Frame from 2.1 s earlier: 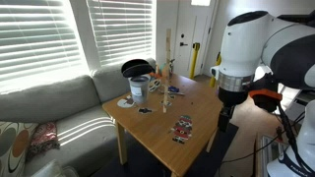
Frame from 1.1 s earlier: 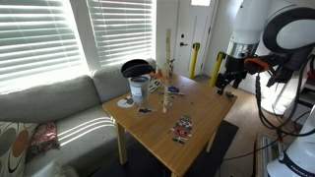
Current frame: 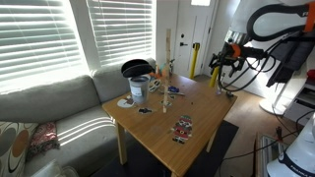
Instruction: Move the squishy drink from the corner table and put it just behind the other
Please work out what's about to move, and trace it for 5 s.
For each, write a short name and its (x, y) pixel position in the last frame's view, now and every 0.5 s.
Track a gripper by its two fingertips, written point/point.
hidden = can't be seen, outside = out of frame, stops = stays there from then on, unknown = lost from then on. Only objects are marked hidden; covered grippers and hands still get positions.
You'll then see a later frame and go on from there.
gripper: (229, 76)/(212, 74) (226, 68)/(211, 63) (223, 62)/(209, 56) (223, 53)/(210, 50) (221, 52)/(208, 49) (203, 45)/(193, 39) (195, 48)/(185, 42) (190, 51)/(181, 45) (183, 55)/(175, 51) (178, 60)/(171, 56) (175, 63)/(172, 62)

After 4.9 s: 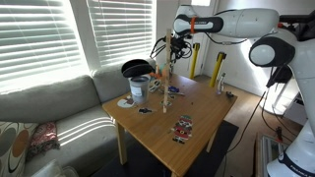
clear squishy drink bottle with purple bottom: (171, 68) (171, 65) (173, 60) (180, 56) (188, 63) (194, 68) (200, 72) (208, 77) (212, 80) stops
gripper: (175, 63)/(171, 61) (174, 63)/(172, 63) (176, 56)/(174, 55) (184, 49)/(182, 48) (192, 56)/(189, 55) (201, 63)/(198, 62) (204, 64)/(202, 63) (213, 70)/(209, 69) stops

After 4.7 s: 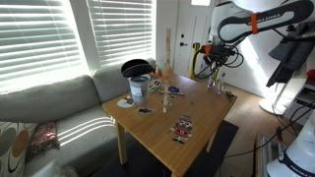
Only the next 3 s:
gripper: (215, 71)/(212, 70) (214, 71)/(211, 71) (213, 73)/(210, 73) (214, 74)/(211, 74) (217, 75)/(213, 75) (218, 75)/(215, 74) (221, 75)/(215, 73)

